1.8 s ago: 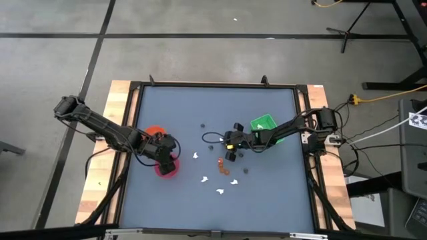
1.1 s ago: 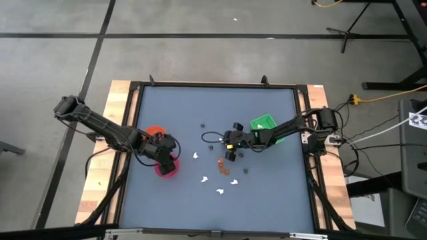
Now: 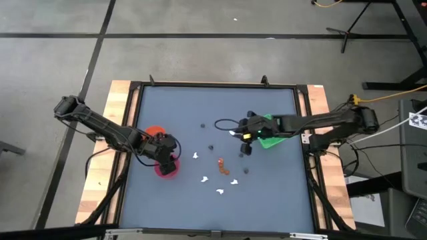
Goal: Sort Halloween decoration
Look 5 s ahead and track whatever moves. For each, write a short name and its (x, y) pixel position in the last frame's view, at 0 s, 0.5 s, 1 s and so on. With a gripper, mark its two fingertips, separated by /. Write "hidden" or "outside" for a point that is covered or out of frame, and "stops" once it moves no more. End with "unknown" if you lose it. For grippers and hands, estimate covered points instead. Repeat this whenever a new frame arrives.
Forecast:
white ghost figurine: (233, 133) hidden hidden hidden (261, 129) stops
robot's left gripper: (175, 153)/(178, 160) (175, 153)/(178, 160) (177, 153)/(180, 161) (182, 151)/(184, 158) (187, 144)/(189, 152) (199, 124)/(202, 132) (206, 111)/(209, 118) (205, 114)/(207, 120) (205, 120)/(207, 126) stops
robot's right gripper: (234, 135)/(235, 133) (260, 130)/(261, 127) (269, 132)/(269, 129) (270, 134)/(272, 128) (270, 135)/(272, 127) (266, 134)/(268, 126) stops

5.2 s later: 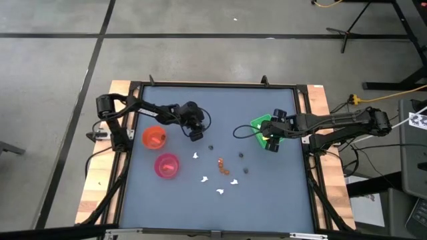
robot's left gripper: (203, 123)/(205, 130) (204, 124)/(205, 129) (204, 126)/(205, 128) (204, 126)/(205, 128) (205, 123)/(205, 125) (200, 119)/(201, 121) (180, 129)/(180, 131) (158, 137)/(159, 139) (156, 133)/(159, 136) (156, 132)/(160, 138) (165, 130)/(169, 137)

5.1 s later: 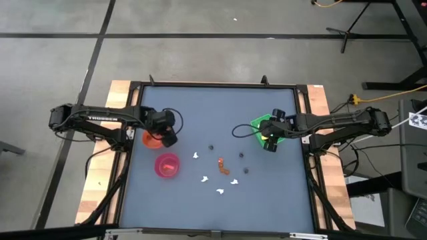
robot's left gripper: (169, 129)/(174, 135) (194, 123)/(197, 130) (210, 141)/(210, 149) (215, 157)/(213, 166) (206, 155)/(207, 163) (197, 152)/(199, 159) (196, 151)/(199, 158) (196, 152)/(199, 159) stops

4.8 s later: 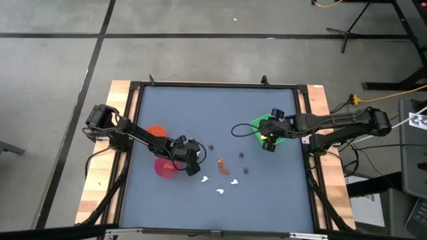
white ghost figurine: (197, 155) (197, 154) (198, 154) (199, 154) (199, 154) (199, 154) (199, 154) (199, 153) (200, 153) (205, 153) (220, 162)
small black ornament: (211, 147) (211, 147) (211, 147) (211, 147) (211, 147) (211, 147) (211, 147) (211, 147) (211, 147) (211, 147) (221, 140)

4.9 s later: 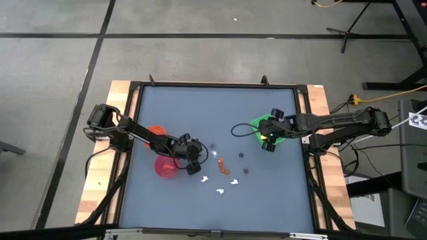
white ghost figurine: (215, 153) (234, 187) stops
small black ornament: (213, 146) (243, 122) (249, 125) stops
white ghost figurine: (220, 191) (217, 205) stops
robot's right gripper: (261, 134)/(263, 126) (261, 134)/(263, 126) (255, 141)/(257, 133) (247, 146)/(248, 138) (241, 174)/(238, 166) (240, 186)/(237, 178) (238, 186)/(235, 178) (236, 185)/(233, 177) stops

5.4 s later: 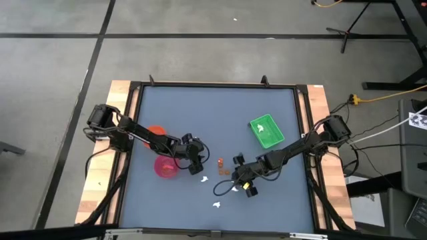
robot's right gripper: (234, 184)/(232, 179) (232, 184)/(230, 179) (234, 183)/(233, 179) (234, 183)/(233, 179) (235, 183)/(233, 179) (235, 183)/(233, 179) (235, 184)/(233, 179) (234, 183)/(233, 179) (233, 182)/(232, 179) (234, 178)/(233, 174) (238, 163)/(237, 159)

